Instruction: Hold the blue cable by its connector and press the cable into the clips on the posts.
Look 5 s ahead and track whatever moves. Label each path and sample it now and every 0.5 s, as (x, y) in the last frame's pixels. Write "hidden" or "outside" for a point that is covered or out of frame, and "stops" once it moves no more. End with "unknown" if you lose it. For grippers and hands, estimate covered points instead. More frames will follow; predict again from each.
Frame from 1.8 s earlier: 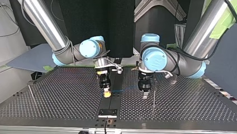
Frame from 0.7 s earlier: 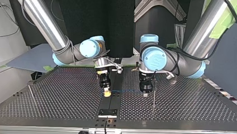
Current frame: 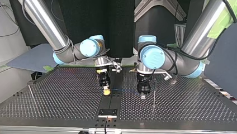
blue cable: (142, 91) (141, 88) (140, 85) (139, 81) (139, 80) (139, 78) (140, 77) (140, 77) (140, 76) (139, 74) (139, 73)
robot's left gripper: (143, 98) (136, 92) (131, 89) (124, 84) (122, 80) (118, 76) (115, 71) (112, 70) (111, 66) (110, 67) (108, 65)
robot's right gripper: (107, 90) (105, 88) (98, 87) (95, 83) (93, 76) (92, 73) (92, 71) (91, 68) (90, 67) (85, 64) (89, 62)

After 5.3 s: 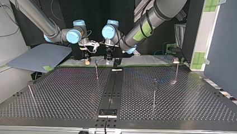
blue cable: (139, 73) (139, 71) (138, 70) (137, 68) (136, 68) (136, 69) (136, 70) (136, 71) (136, 72) (136, 73) (136, 75)
robot's left gripper: (108, 64) (107, 62) (107, 60) (108, 57) (108, 53) (106, 55) (104, 57) (101, 58) (101, 60) (102, 63) (103, 65)
robot's right gripper: (89, 61) (87, 59) (87, 57) (84, 58) (84, 59) (83, 58) (81, 60) (80, 62) (80, 63) (79, 64) (78, 65)

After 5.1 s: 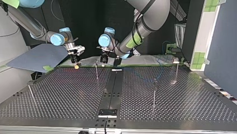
blue cable: (136, 75) (135, 77) (134, 79) (133, 80) (133, 80) (132, 80) (133, 80) (133, 78) stops
robot's left gripper: (103, 66) (103, 68) (105, 72) (106, 75) (107, 76) (107, 74) (109, 71) (105, 71) (104, 66) (101, 63) (97, 59)
robot's right gripper: (78, 66) (78, 67) (77, 68) (75, 70) stops

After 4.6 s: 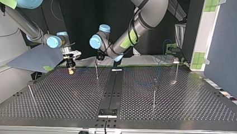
robot's left gripper: (100, 62) (96, 59) (95, 58) (95, 58) (99, 57) (100, 57) (99, 58) (99, 59) (99, 59) (97, 58) (99, 61)

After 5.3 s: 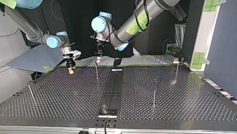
blue cable: (133, 77) (133, 77) (133, 77) (132, 77) (128, 76) (125, 76) stops
robot's left gripper: (99, 60) (100, 56) (103, 49) (107, 41) (114, 34) (120, 32) (123, 33) stops
robot's right gripper: (73, 71) (73, 71) (72, 71) (68, 72) (61, 75) (57, 78) stops

